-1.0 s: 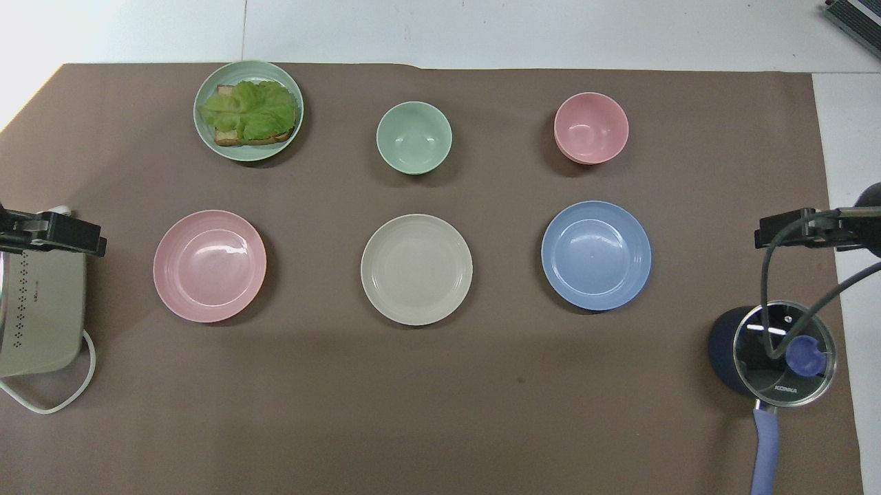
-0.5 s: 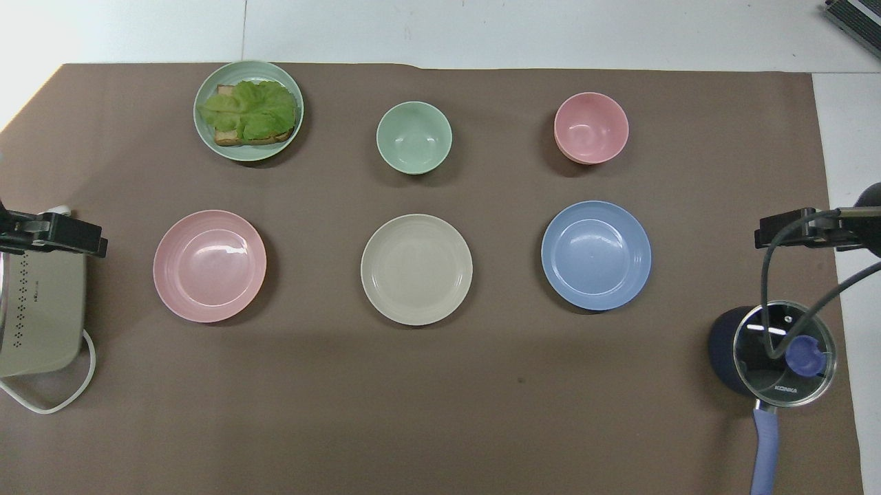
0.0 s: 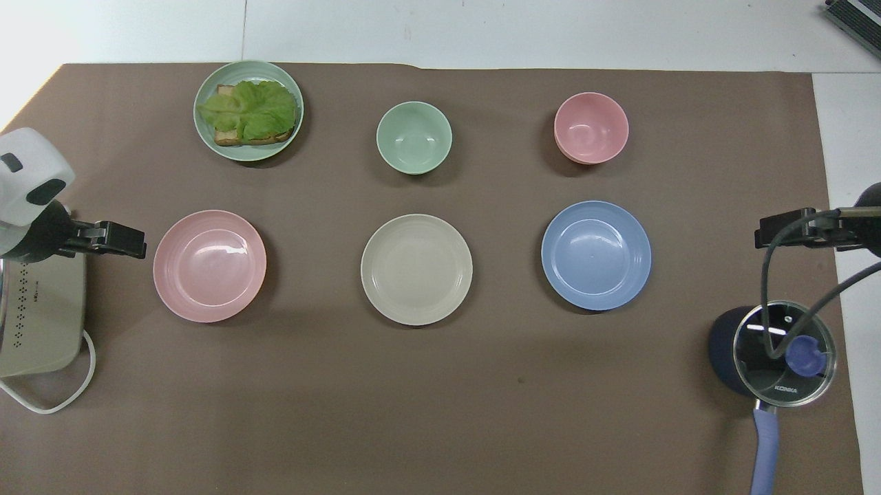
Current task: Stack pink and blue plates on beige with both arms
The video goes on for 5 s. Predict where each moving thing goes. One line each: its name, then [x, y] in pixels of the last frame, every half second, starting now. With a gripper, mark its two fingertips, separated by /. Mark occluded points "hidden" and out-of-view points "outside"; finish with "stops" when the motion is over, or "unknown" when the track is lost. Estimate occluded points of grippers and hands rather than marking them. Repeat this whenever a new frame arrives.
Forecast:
pink plate: [209, 265] [209, 265] [209, 265] [209, 265] [217, 273] [277, 279] [384, 273] [411, 271] stops
robot's left gripper: [139, 249]/[72, 249] [168, 246]/[111, 248] [167, 261]/[116, 268] [175, 278]/[151, 283] [158, 289]/[154, 290] [217, 286]/[214, 287] [328, 281]/[326, 281] [361, 275]/[346, 278] [316, 259]/[266, 268] [193, 214]/[132, 210] [160, 185]/[88, 179]
robot's right gripper: [839, 242]/[763, 240] [839, 242]/[763, 240] [840, 242]/[764, 240] [841, 243]/[764, 240] [841, 243]/[765, 240] [841, 243]/[765, 240] [841, 243]/[765, 240] [843, 238]/[767, 235] [832, 224]/[758, 221] [767, 226]/[705, 224] [696, 233]/[646, 232]

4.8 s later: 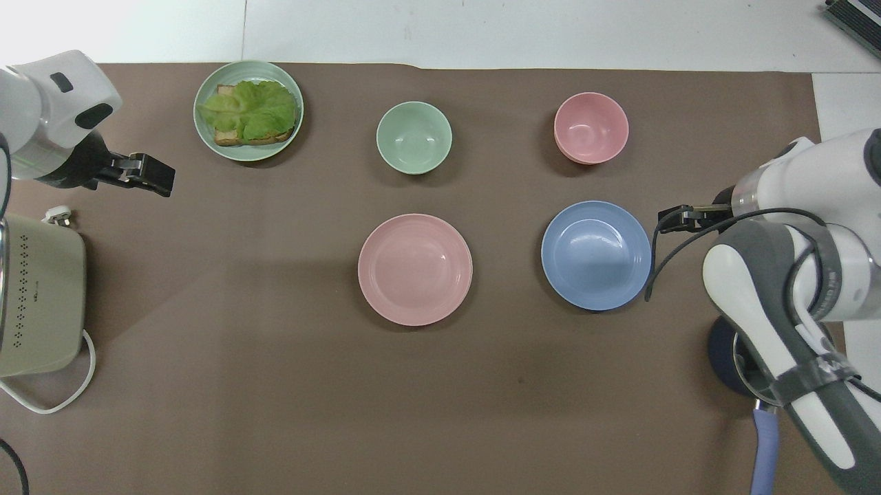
blue plate: [596, 254] [596, 254] [595, 254] [592, 251] [574, 243] [525, 238] [463, 239] [426, 249] [416, 262] stops
robot's left gripper: [165, 188]/[96, 182] [156, 180]/[84, 174] [158, 179]/[86, 175] [118, 177]/[45, 178] stops
robot's right gripper: [724, 227]/[669, 226] [673, 241]/[628, 242] [650, 253]/[631, 254] [642, 250]/[640, 250] [643, 242]/[641, 242] [579, 242]/[577, 242] [510, 247]/[507, 247] [483, 259]/[481, 259] [475, 264]/[469, 263] [495, 260]/[453, 253] [586, 230]/[534, 222]

